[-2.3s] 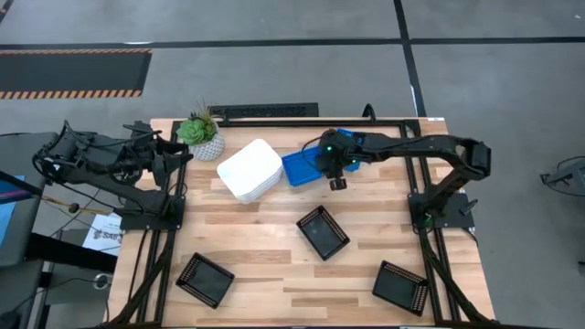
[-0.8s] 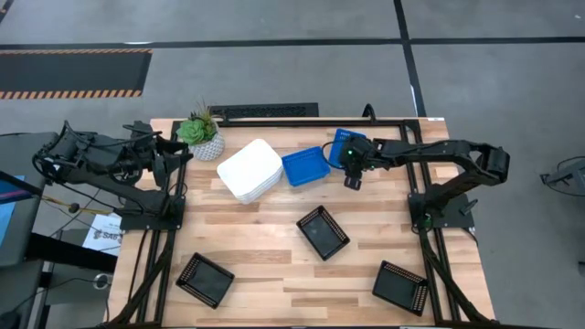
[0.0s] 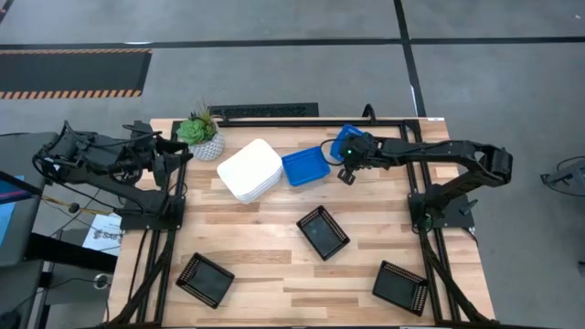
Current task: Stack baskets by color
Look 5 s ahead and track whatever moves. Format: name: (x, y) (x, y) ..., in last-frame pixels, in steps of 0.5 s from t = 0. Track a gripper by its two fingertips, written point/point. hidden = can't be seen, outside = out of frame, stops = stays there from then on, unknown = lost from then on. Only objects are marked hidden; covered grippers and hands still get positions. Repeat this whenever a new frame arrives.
blue plastic basket: (350, 146) (332, 152) (314, 158) (312, 159) (311, 160) (314, 160) (315, 160) (315, 159) (314, 158) (316, 155) (320, 149)
blue plastic basket: (305, 166) (306, 166) (307, 166) (312, 163) (312, 163) (314, 164) (314, 164) (314, 163) (313, 162) (315, 158) (319, 156)
robot's right gripper: (345, 159)/(345, 159) (328, 152)/(328, 152) (318, 162)/(318, 162) (309, 172)/(310, 172) (302, 167)/(307, 160) (326, 177)/(324, 166) (331, 172)/(328, 164) (328, 169)/(325, 161) (325, 172)/(322, 165) (323, 165)/(323, 164) (321, 161)/(321, 160)

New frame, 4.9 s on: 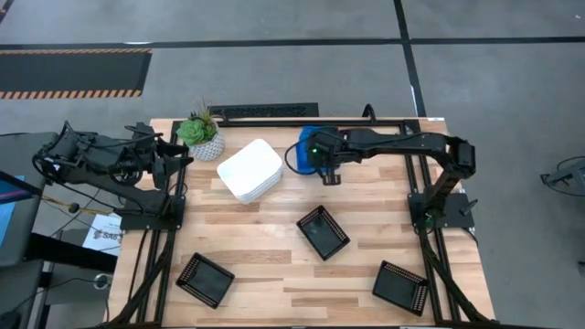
black plastic basket: (400, 288) (400, 288) (400, 288) (400, 288) (400, 288) (400, 288) (398, 287) (393, 284) (357, 237) (331, 228) (330, 238)
robot's right gripper: (321, 159)/(321, 158) (326, 166)/(325, 164) (329, 166)/(328, 162) (341, 176)/(345, 165) (383, 242)/(390, 231) (398, 273)/(405, 260) (394, 272)/(400, 260) (391, 263)/(392, 263) (360, 220)/(361, 220) (332, 211)/(332, 211) (331, 223)/(332, 222)

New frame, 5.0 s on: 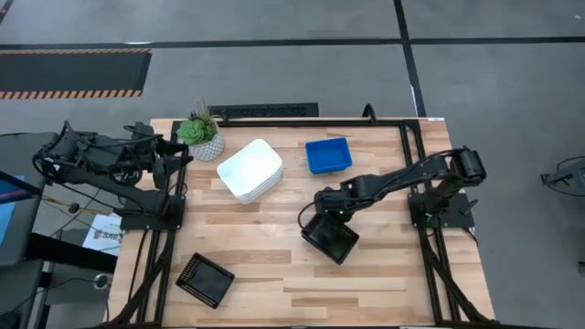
black plastic basket: (330, 238) (331, 239) (324, 224) (315, 201) stops
black plastic basket: (329, 239) (331, 239) (324, 225) (315, 202) stops
black plastic basket: (205, 281) (205, 281) (205, 281) (205, 281) (205, 281) (205, 281) (205, 281) (211, 284) (222, 285) (234, 270) (241, 268)
robot's left gripper: (189, 147)/(194, 158) (189, 147)/(194, 158) (189, 148)/(194, 158) (190, 151)/(194, 162) (194, 159)/(198, 171) (200, 194)/(208, 205) (190, 242)/(197, 255) (172, 256)/(180, 268) (228, 245)/(235, 257) (249, 208)/(255, 221) (192, 254)/(203, 263)
robot's right gripper: (331, 223)/(332, 222) (330, 226)/(332, 223) (322, 211)/(324, 208) (312, 189)/(314, 186) (308, 192)/(315, 181) (321, 202)/(327, 190) (333, 222)/(339, 207) (332, 224)/(338, 209) (332, 225)/(338, 210) (329, 229)/(335, 214) (328, 232)/(333, 217)

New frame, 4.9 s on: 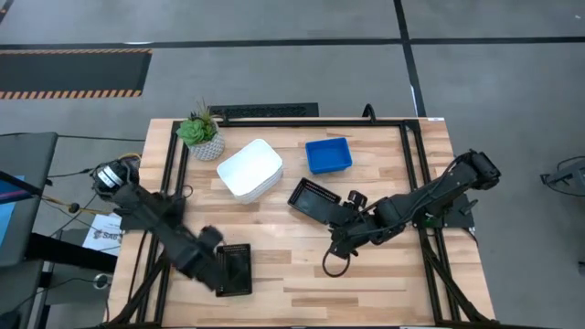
black plastic basket: (234, 270) (268, 261) (296, 254) (302, 254) (307, 258) (310, 264) (314, 246) (320, 203) (320, 196) stops
robot's left gripper: (196, 246)/(206, 256) (220, 261)/(229, 269) (266, 244)/(272, 254) (265, 239)/(270, 249) (265, 235)/(270, 246) (263, 235)/(268, 246) (259, 238)/(264, 249) (251, 217)/(255, 229) (237, 203)/(239, 215) stops
robot's right gripper: (329, 231)/(334, 216) (326, 232)/(332, 217) (309, 231)/(318, 219) (315, 248)/(326, 239) (315, 256)/(325, 250) (318, 249)/(319, 249) (320, 237)/(320, 237) (324, 184)/(324, 183) (321, 184)/(321, 183) stops

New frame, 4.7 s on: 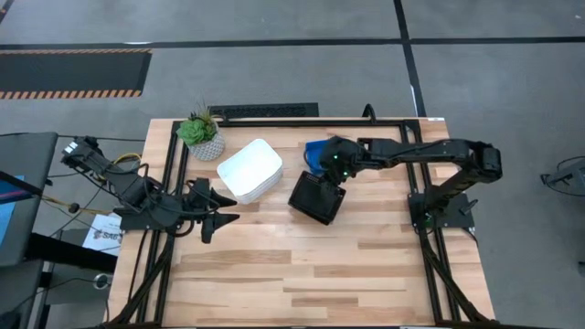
robot's left gripper: (237, 203)/(239, 215) (237, 203)/(239, 215) (237, 203)/(239, 215) (237, 203)/(239, 215) (237, 203)/(239, 215) (236, 203)/(239, 215) (236, 201)/(239, 214) (235, 194)/(240, 206) (225, 176)/(229, 190) (212, 179)/(211, 192) (220, 193)/(219, 205)
robot's right gripper: (318, 182)/(318, 182) (319, 183)/(319, 181) (319, 185)/(320, 181) (318, 184)/(321, 177) (316, 192)/(317, 186) (314, 191)/(315, 187) (320, 192)/(321, 188) (314, 179)/(314, 174) (358, 164)/(356, 158) (376, 178)/(374, 172) (369, 193)/(367, 188)

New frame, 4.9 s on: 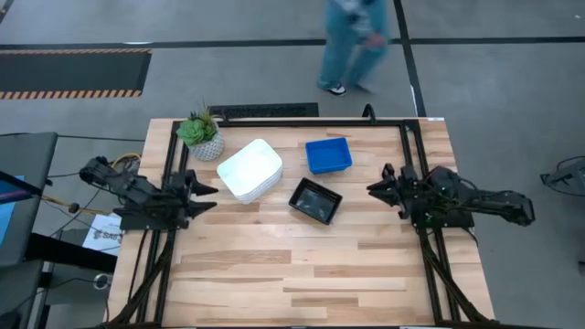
robot's left gripper: (218, 191)/(217, 203) (225, 201)/(223, 214) stops

